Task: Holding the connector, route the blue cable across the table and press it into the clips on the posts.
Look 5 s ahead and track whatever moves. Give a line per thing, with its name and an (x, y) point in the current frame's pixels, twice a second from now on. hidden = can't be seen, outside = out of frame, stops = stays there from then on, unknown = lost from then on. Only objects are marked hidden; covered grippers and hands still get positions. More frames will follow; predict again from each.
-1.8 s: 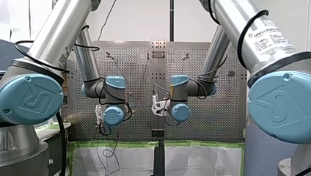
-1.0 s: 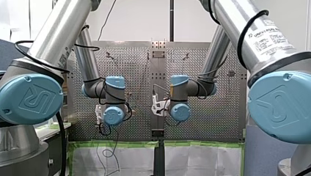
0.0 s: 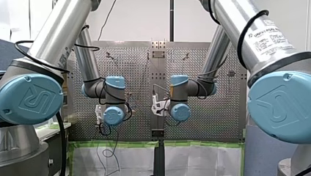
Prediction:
blue cable with connector: (112, 142) (112, 142) (112, 142) (112, 142) (112, 142) (112, 142) (112, 141) (111, 135) (110, 125) (106, 117) (100, 111)
robot's left gripper: (127, 106) (127, 106) (127, 106) (124, 109) (124, 109) (124, 109) (125, 108) (123, 101) (123, 88) (115, 76) (107, 66)
robot's right gripper: (166, 105) (166, 105) (166, 105) (166, 105) (166, 105) (166, 105) (166, 105) (161, 98) (154, 77) (152, 73) (145, 73)

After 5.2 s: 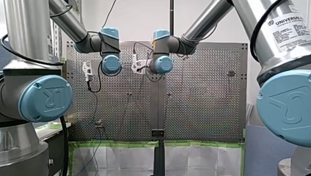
blue cable with connector: (97, 108) (98, 102) (96, 99) (95, 96) (94, 95) (93, 95) (92, 95) (91, 94) (91, 91) stops
robot's left gripper: (109, 67) (106, 65) (104, 59) (104, 54) (104, 53) (101, 54) (99, 55) (99, 54) (97, 55) stops
robot's right gripper: (142, 70) (140, 66) (137, 62) (136, 52) (134, 50) (131, 54) (131, 56) (130, 56) (132, 55) (131, 60) (132, 54)

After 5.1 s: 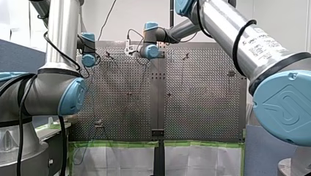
blue cable with connector: (91, 88) (90, 88) (91, 89) (92, 90) (93, 91) (95, 92) stops
robot's left gripper: (95, 55) (95, 57) (94, 60) (90, 61) (96, 64) (103, 59) (109, 43) (113, 49) (115, 53) (118, 54) (116, 56)

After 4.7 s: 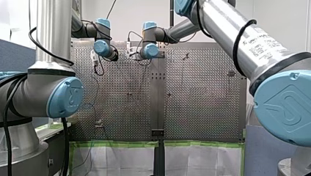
blue cable with connector: (97, 91) (97, 91) (98, 93) (99, 97) (100, 99) (100, 100) (101, 101) (100, 99) (99, 97) (98, 94) (98, 93)
robot's left gripper: (117, 56) (116, 56) (114, 63) (115, 72) (117, 84) (120, 90) (122, 95) (121, 97) (121, 95) (121, 94) (120, 90)
robot's right gripper: (135, 58) (135, 58) (135, 60) (137, 70) (138, 81) (140, 90) (145, 98) (147, 95) (151, 94) (155, 93) (157, 92)

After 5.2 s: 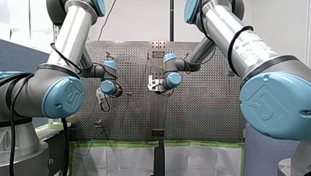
blue cable with connector: (98, 93) (99, 93) (100, 93) (101, 92) (102, 91) (102, 90) (102, 90) (103, 89) (103, 89) (103, 88) (104, 86)
robot's left gripper: (120, 92) (123, 93) (121, 93) (128, 86) (141, 87) (140, 93) (141, 93) (141, 95) (140, 95) (141, 94) (138, 85)
robot's right gripper: (157, 91) (158, 92) (158, 92) (159, 92) (161, 92) (161, 92) (161, 92) (162, 92) (163, 92) (163, 92) (164, 82)

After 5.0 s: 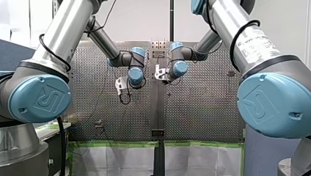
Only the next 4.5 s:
blue cable with connector: (104, 86) (103, 82) (100, 75) (100, 76) (100, 76) (101, 76) (103, 77) stops
robot's left gripper: (138, 85) (139, 74) (141, 60) (143, 56) (142, 57) (141, 55) (141, 58) (137, 60) (137, 61) (137, 58)
robot's right gripper: (164, 82) (165, 71) (166, 58) (165, 56) (164, 55) (164, 54) (166, 58) (170, 53) stops

